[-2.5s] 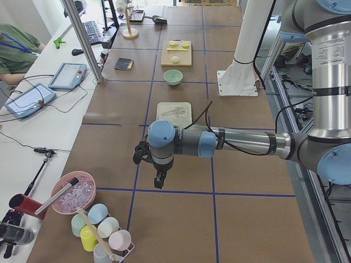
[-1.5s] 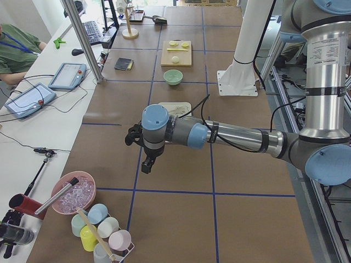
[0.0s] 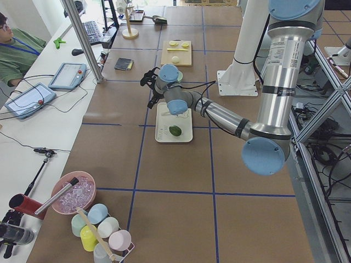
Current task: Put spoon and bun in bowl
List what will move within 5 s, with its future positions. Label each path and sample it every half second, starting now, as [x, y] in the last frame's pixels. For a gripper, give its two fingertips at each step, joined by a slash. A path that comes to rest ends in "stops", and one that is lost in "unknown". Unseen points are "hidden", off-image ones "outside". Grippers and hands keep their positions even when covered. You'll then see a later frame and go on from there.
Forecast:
white spoon: [173, 111] [173, 111] [173, 111] [173, 111] [173, 111] [173, 111] [172, 107] [169, 94] [166, 79] [167, 79] [169, 80]
robot's left gripper: [151, 107]/[160, 95] [161, 111]/[164, 100] [164, 112]/[165, 104] [168, 115]/[169, 108] [169, 115]/[170, 108] [169, 114]/[170, 111] [168, 110]/[168, 108] [163, 95]/[163, 93] [165, 80]/[164, 78] [169, 79]/[168, 77] [171, 79]/[168, 73]

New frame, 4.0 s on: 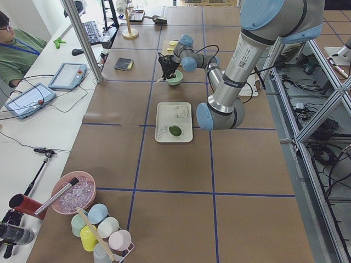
robot's left gripper: [165, 80]/[163, 78] [169, 79]/[168, 77] [171, 79]/[168, 73] [169, 80]/[170, 70] [146, 98]/[154, 89] [131, 139]/[143, 127] [152, 177]/[160, 160] [157, 186]/[163, 168] stops
robot's right gripper: [177, 4]/outside [177, 4]/outside [177, 4]/outside [177, 3]/outside [175, 3]/outside [174, 11]/[170, 8] [175, 21]/[171, 18] [176, 40]/[173, 35] [178, 57]/[175, 50] [177, 61]/[175, 55] [176, 61]/[176, 60]

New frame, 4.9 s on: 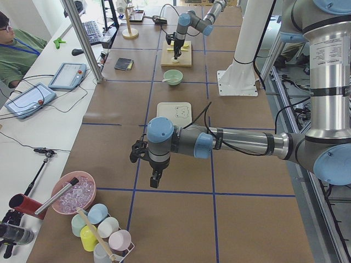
round white bun: [175, 59] [174, 66] [174, 72] [173, 77] stops
robot's left gripper: [156, 185]/[162, 167] [156, 184]/[162, 166] [156, 184]/[162, 166] [156, 184]/[162, 166] [155, 184]/[162, 166] [158, 186]/[164, 168] [165, 184]/[170, 165] stops
robot's right gripper: [176, 61]/[176, 60] [175, 62]/[175, 61] [171, 69]/[171, 69] [173, 76]/[173, 74] [170, 63]/[170, 57] [160, 37]/[158, 30] [163, 14]/[159, 9] [176, 8]/[174, 3] [181, 8]/[180, 3] stops

